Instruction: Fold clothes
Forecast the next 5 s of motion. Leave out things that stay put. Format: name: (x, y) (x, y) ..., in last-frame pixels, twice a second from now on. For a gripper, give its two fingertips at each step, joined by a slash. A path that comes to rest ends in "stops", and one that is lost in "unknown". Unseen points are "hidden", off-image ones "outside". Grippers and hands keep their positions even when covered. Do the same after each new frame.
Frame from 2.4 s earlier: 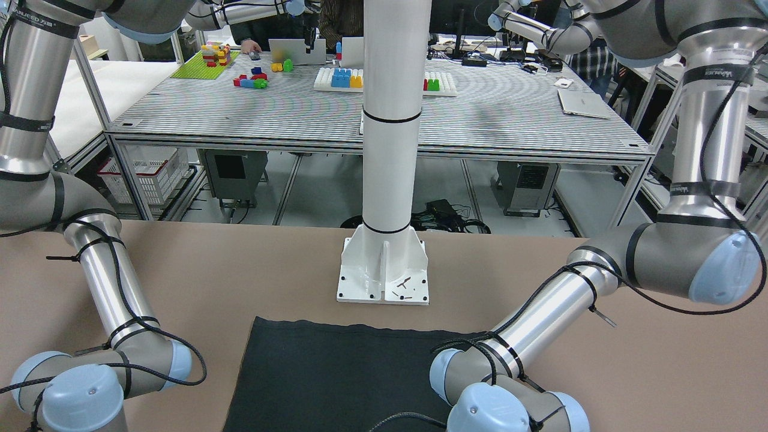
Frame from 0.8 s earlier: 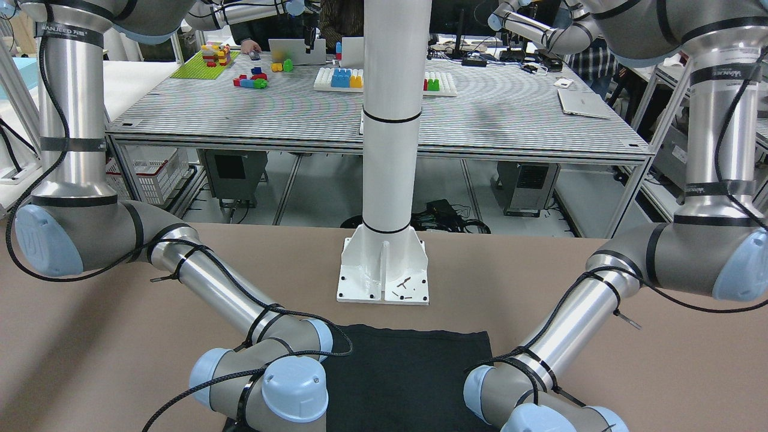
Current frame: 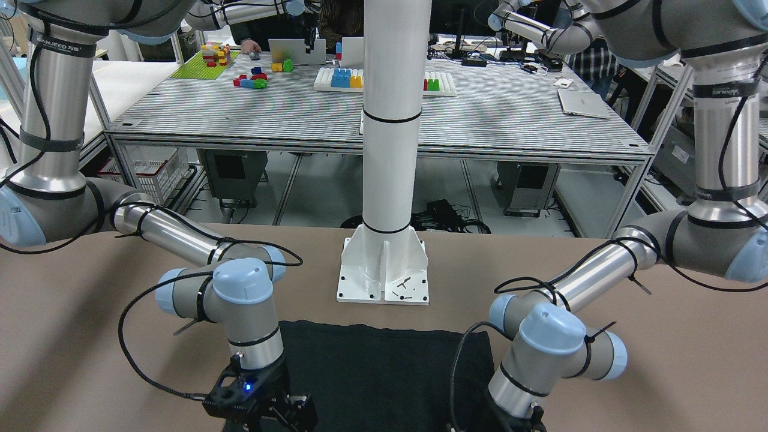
left gripper: (264, 431)/(307, 431) (263, 386)/(299, 389) (262, 343)/(290, 349) (252, 330)/(277, 335) (252, 330)/(278, 335) (252, 330)/(277, 334) (250, 327)/(271, 332) (249, 325)/(264, 330) (251, 322)/(261, 327) (257, 318)/(263, 320) (259, 313)/(262, 315)
right gripper: outside outside (451, 346)/(481, 350) (471, 336)/(498, 337) (475, 336)/(491, 337) (478, 336)/(485, 337) (477, 334)/(483, 336) (475, 333)/(480, 334) (474, 331)/(478, 332) (472, 326)/(477, 327) (475, 324)/(479, 325)

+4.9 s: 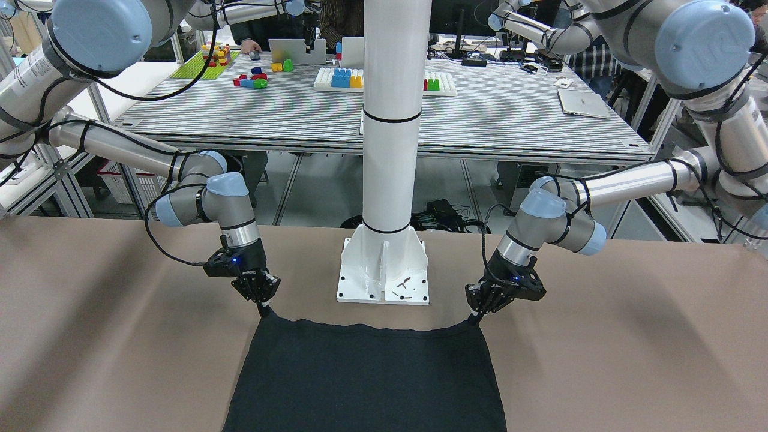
black T-shirt: (366, 378) (366, 374) (370, 341) (371, 324) (367, 346) (362, 368) (358, 385) (354, 388) stops
left gripper: (262, 314)/(265, 316) (250, 309)/(253, 312) (258, 247)/(262, 249) (261, 219)/(264, 221) (245, 271)/(249, 273) (230, 323)/(234, 325) (213, 367)/(222, 370) (193, 392)/(216, 396) (175, 398)/(217, 403) (175, 392)/(223, 396) (178, 391)/(224, 396)
right gripper: (472, 323)/(476, 324) (485, 327)/(489, 329) (485, 263)/(490, 265) (483, 239)/(488, 241) (483, 309)/(488, 311) (483, 379)/(488, 381) (482, 430)/(488, 431) outside outside outside (500, 428)/(542, 431)

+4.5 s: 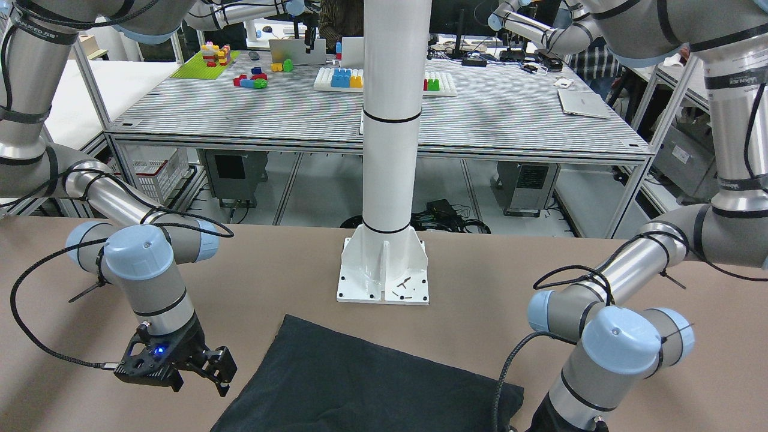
left gripper: (175, 391)/(223, 396) (178, 391)/(224, 396) (177, 393)/(224, 398) (176, 395)/(223, 399) (177, 395)/(224, 400) (177, 395)/(224, 400) (178, 395)/(225, 400) (182, 397)/(229, 403) (190, 405)/(235, 411) (198, 415)/(242, 421) (217, 431)/(259, 431)
right gripper: outside (500, 428)/(542, 431) (499, 417)/(537, 425) (497, 405)/(532, 419) (505, 411)/(530, 422) (513, 419)/(527, 426) (520, 425)/(526, 428) outside outside outside outside

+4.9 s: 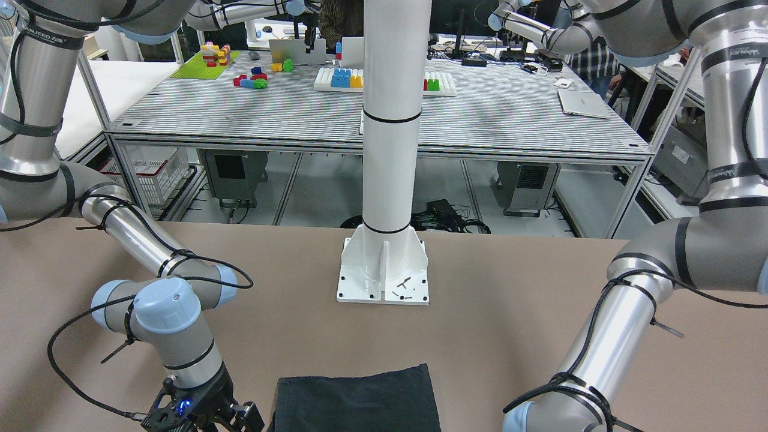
left gripper: (210, 431)/(253, 431) (242, 431)/(279, 431) (262, 431)/(292, 431) (274, 431)/(294, 431) (280, 420)/(293, 420) (284, 404)/(290, 405) (286, 394)/(291, 395) (288, 386)/(293, 388) stops
right gripper: outside outside outside outside outside outside outside outside (448, 396)/(484, 399) (428, 370)/(459, 370) (418, 357)/(443, 356)

